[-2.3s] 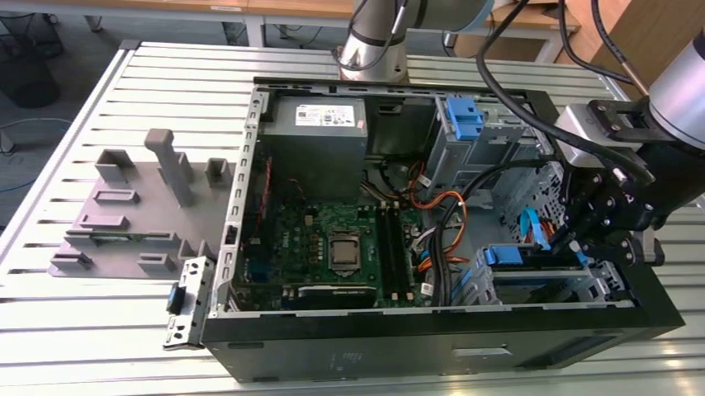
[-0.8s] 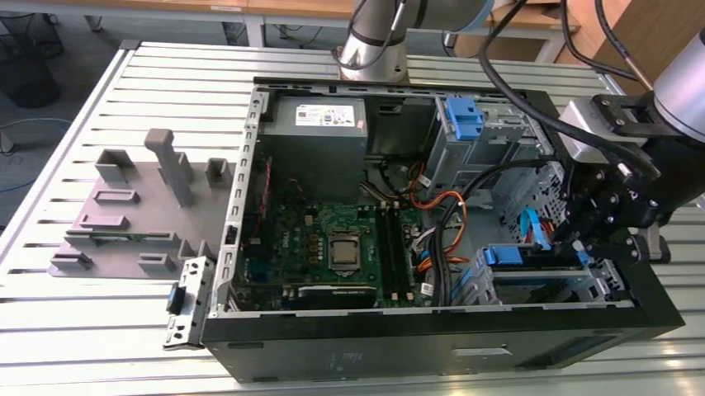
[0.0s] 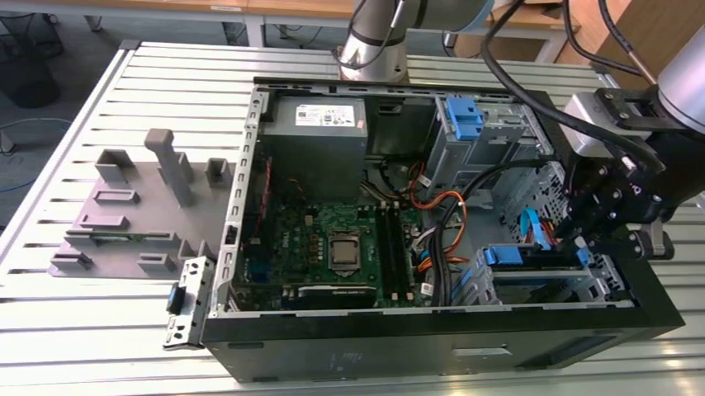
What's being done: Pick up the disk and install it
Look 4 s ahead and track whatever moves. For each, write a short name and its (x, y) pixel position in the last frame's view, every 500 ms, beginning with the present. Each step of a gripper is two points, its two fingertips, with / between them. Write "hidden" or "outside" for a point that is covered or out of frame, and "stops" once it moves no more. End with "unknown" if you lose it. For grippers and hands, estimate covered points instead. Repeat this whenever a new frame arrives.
black robot gripper: (554, 232)/(560, 245) (552, 232)/(557, 246) (550, 232)/(555, 246) (550, 231)/(556, 246) (550, 230)/(556, 245) (550, 228)/(556, 244) (552, 225)/(559, 241) (556, 220)/(562, 236) (560, 215)/(566, 231)

